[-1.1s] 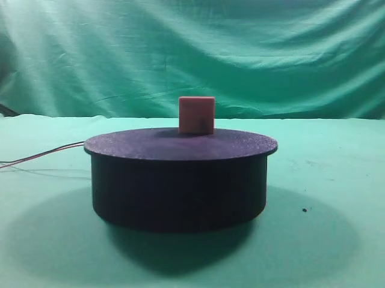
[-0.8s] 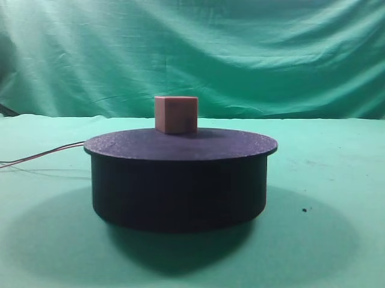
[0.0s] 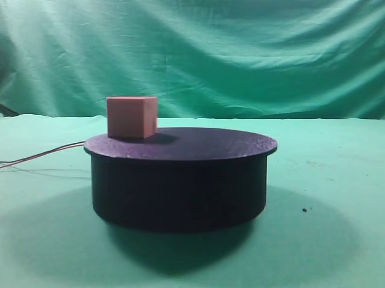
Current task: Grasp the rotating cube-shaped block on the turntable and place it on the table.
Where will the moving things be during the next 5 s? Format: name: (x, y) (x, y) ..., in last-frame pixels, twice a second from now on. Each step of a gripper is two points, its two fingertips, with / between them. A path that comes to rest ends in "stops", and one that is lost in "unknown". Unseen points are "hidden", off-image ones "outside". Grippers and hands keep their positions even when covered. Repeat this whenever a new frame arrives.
pink cube block: (132, 118) (122, 121) (135, 125) (182, 127) (222, 126) (246, 122) (310, 142) (359, 165) (351, 176) stops
black robot gripper: outside outside outside outside (202, 28)/(294, 71) (221, 107)/(269, 121) (290, 132)/(329, 135) (338, 150)/(382, 146) outside outside outside

